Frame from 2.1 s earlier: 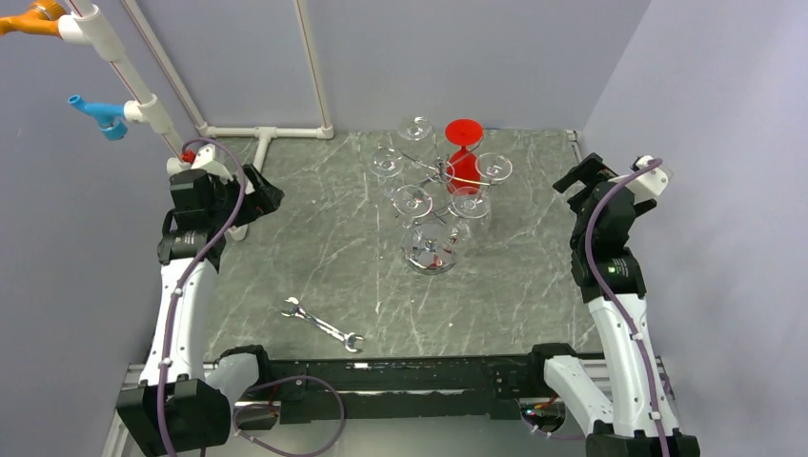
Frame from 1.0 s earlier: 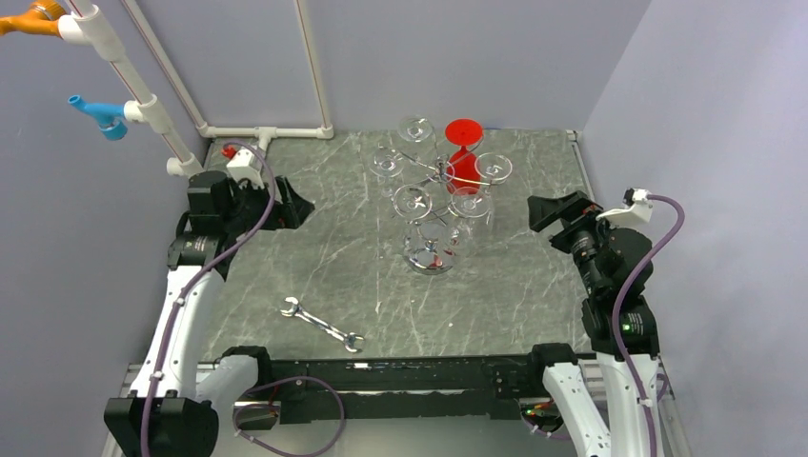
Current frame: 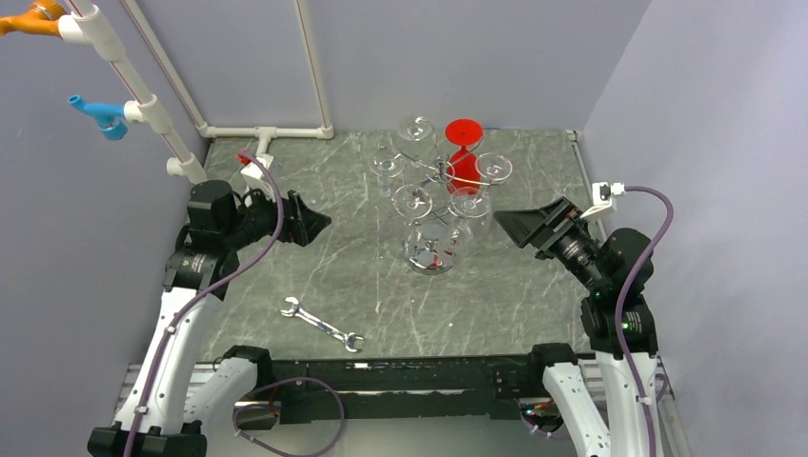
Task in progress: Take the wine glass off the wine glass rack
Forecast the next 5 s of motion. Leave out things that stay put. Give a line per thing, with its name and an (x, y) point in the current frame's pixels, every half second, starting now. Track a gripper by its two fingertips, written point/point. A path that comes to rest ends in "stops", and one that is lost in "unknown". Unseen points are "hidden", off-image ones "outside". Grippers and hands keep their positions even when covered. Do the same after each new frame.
robot's right gripper: (497, 209)/(514, 219) (496, 202)/(506, 212) (488, 196)/(493, 205) (486, 197)/(490, 204) (485, 198)/(488, 203) (484, 199)/(486, 203) (484, 198)/(485, 202) stops

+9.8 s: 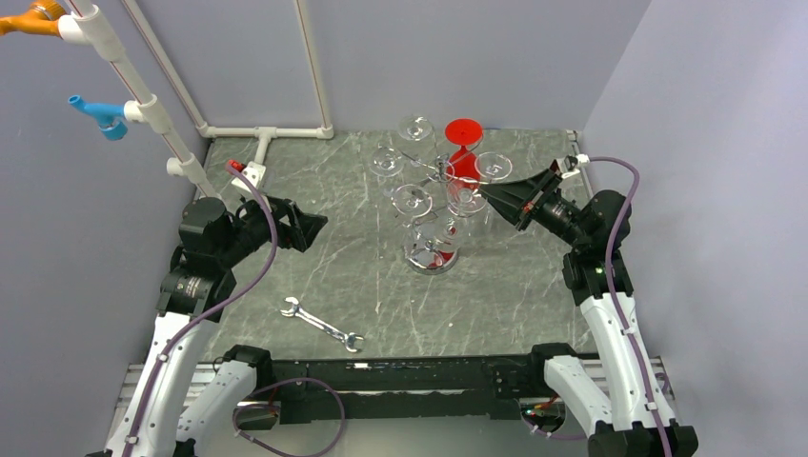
clear wine glass: (456, 218) (455, 217) (454, 216) (454, 214) (457, 213) (463, 210) (469, 207) (473, 211) (474, 217) (475, 223) (470, 237)
robot's right gripper: (481, 185)/(481, 186) (477, 185)/(476, 186) (476, 182)/(476, 184) (476, 182)/(475, 183) (476, 182)/(476, 183) (481, 181)/(481, 182) (491, 179)/(491, 181) (494, 183)/(493, 185) (495, 190)/(495, 191) (495, 197)/(495, 199) (493, 214)/(493, 215)

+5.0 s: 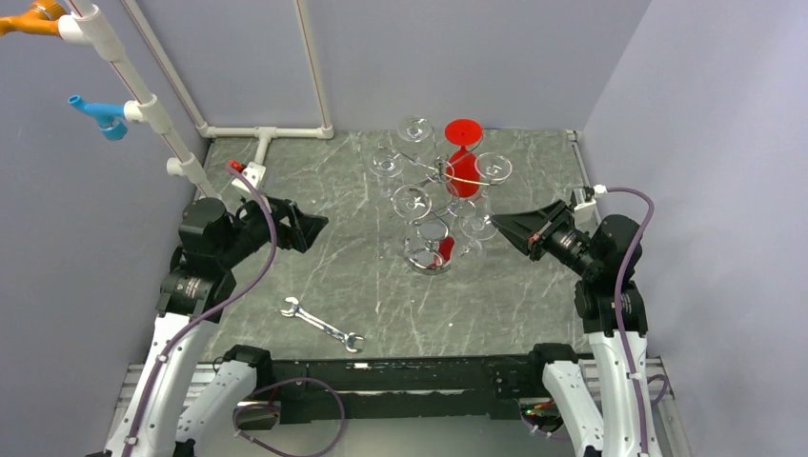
clear wine glass: (470, 239) (453, 251) (455, 252) (457, 250) (460, 245) (463, 240) (465, 243) (466, 251) (455, 262) (439, 265) (421, 268)
robot's left gripper: (297, 204)/(326, 218) (299, 216)/(327, 230) (305, 219)/(330, 235) (305, 219)/(330, 235) (305, 219)/(331, 234) (306, 218)/(331, 233) (311, 222)/(334, 237) (328, 234)/(343, 251) (354, 245)/(367, 260) (370, 251)/(384, 266) (374, 253)/(388, 265)
robot's right gripper: (493, 216)/(493, 217) (485, 222)/(486, 223) (479, 224)/(479, 225) (483, 218)/(483, 219) (483, 215)/(484, 216) (481, 209)/(481, 210) (480, 207)/(480, 207) (479, 222)/(479, 223) (466, 241)/(466, 241) (446, 242)/(447, 242) (423, 242)/(424, 243)

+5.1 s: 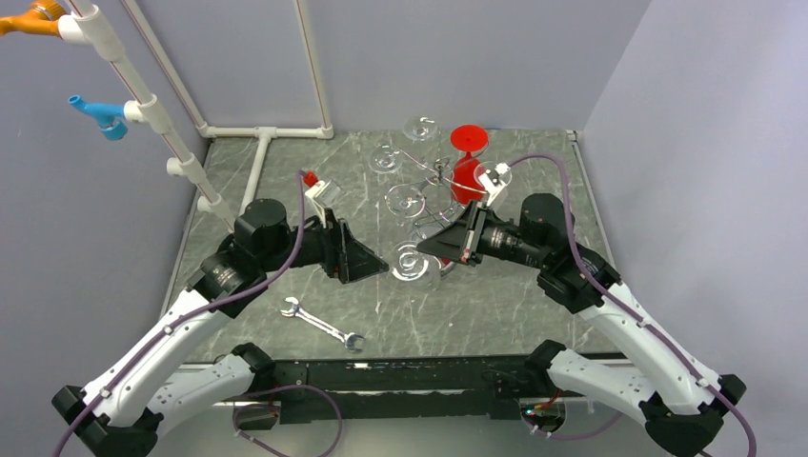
clear wine glass: (418, 269) (400, 265) (391, 265) (381, 266) (372, 266) (365, 265) (358, 263) (347, 259) (337, 255) (332, 247) (329, 242)
robot's left gripper: (374, 253)/(388, 265) (369, 256)/(381, 267) (368, 260)/(376, 269) (364, 266)/(370, 273) (363, 272)/(366, 274) (362, 273)/(364, 276) (352, 270)/(354, 272) (344, 268)/(346, 269) (342, 268)/(344, 269) (337, 265)/(338, 266) (335, 266)/(337, 268)
robot's right gripper: (419, 245)/(419, 245) (397, 247)/(398, 247) (383, 250)/(384, 250) (376, 249)/(377, 249) (372, 251)/(372, 251) (369, 252)/(370, 252) (360, 250)/(360, 250) (349, 249)/(354, 249) (345, 240)/(357, 241) (350, 232)/(367, 235) (340, 237)/(358, 242)

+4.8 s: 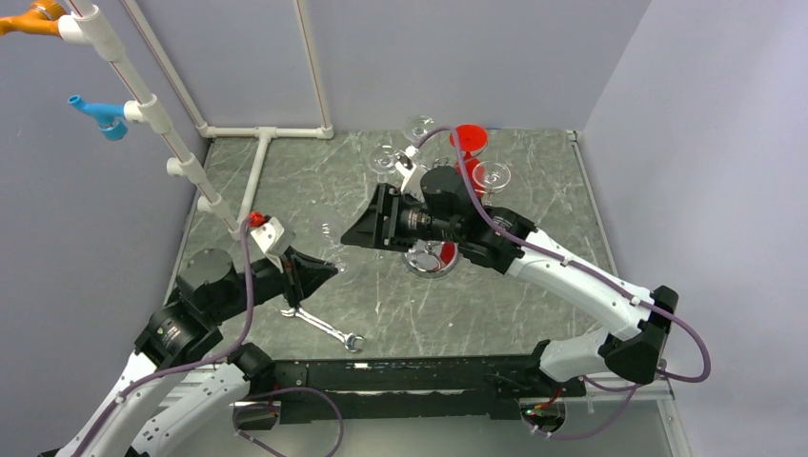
clear wine glass: (330, 242) (329, 241) (328, 241) (325, 239) (319, 236) (313, 233) (306, 231) (305, 231) (320, 221) (341, 215) (352, 216)
robot's left gripper: (336, 265)/(337, 266) (335, 267)/(336, 268) (334, 268)/(335, 270) (331, 272)/(332, 273) (321, 275)/(322, 277) (320, 276)/(321, 278) (318, 279)/(319, 280) (305, 261)/(319, 287) (284, 241)/(312, 280) (294, 219)/(328, 246) (297, 204)/(330, 230)
robot's right gripper: (343, 237)/(362, 241) (335, 240)/(354, 244) (335, 245)/(356, 249) (330, 248)/(351, 251) (315, 254)/(337, 256) (309, 266)/(324, 267) (307, 263)/(309, 263) (308, 263)/(309, 263) (324, 258)/(325, 258) (350, 251)/(351, 250) (361, 252)/(363, 251)

